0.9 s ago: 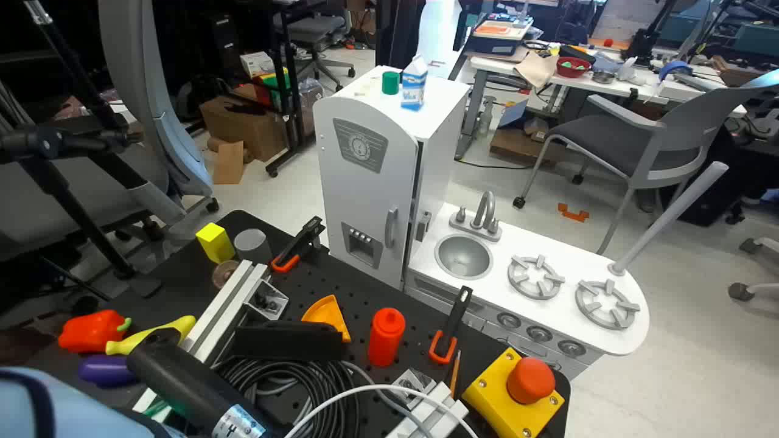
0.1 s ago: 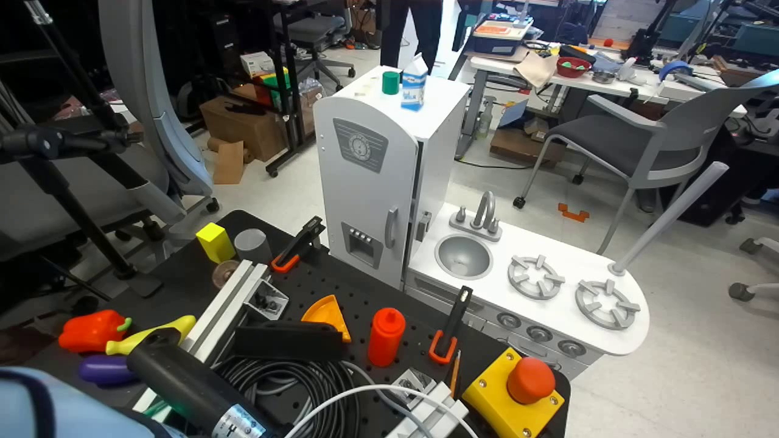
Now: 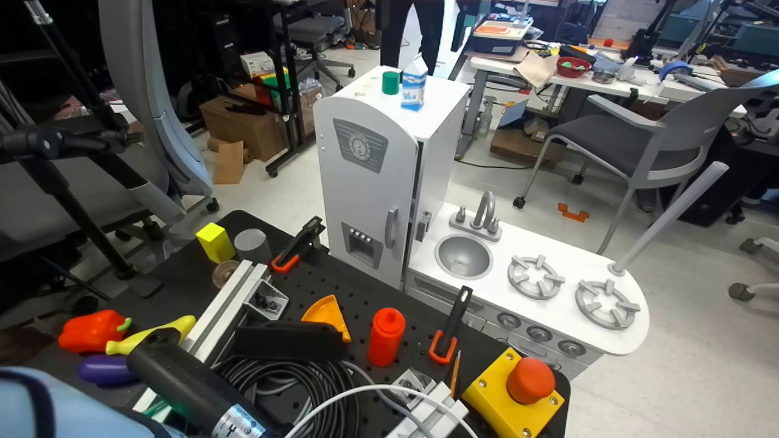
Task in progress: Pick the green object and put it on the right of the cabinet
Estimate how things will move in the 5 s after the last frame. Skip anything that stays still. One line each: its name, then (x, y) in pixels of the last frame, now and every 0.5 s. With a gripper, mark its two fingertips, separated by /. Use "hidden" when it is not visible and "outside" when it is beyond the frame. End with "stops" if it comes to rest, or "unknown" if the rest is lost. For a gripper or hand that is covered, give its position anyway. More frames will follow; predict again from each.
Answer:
green cylinder: (391, 83) (391, 83) (391, 83) (391, 83) (391, 83) (391, 82) (391, 79) (396, 56) (409, 32) (462, 38) (464, 76)
gripper: (453, 47)/(387, 30) (432, 28)/(380, 6) (410, 33)/(374, 12) (391, 51)/(366, 30) (387, 77)/(373, 57) (391, 82)/(385, 59) (392, 88)/(390, 74) (392, 84)/(390, 75) (411, 40)/(408, 30) (475, 46)/(474, 36) (463, 96)/(461, 87)

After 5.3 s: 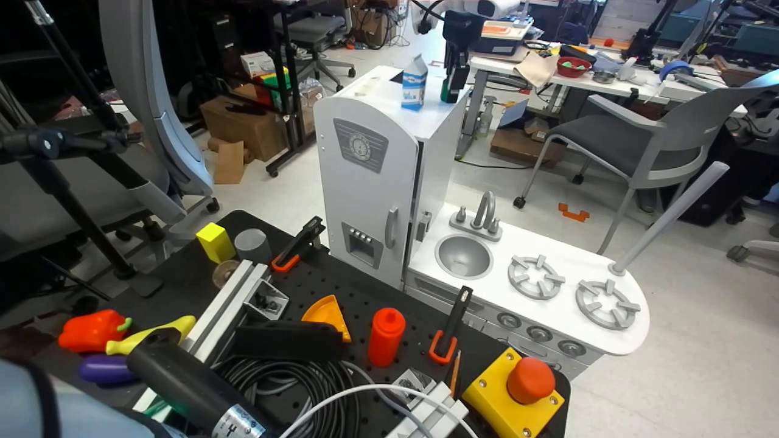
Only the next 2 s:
gripper: (451, 102)/(449, 93) (450, 99)/(446, 91) (451, 96)/(444, 82) (457, 70)/(446, 52) (466, 41)/(453, 22)

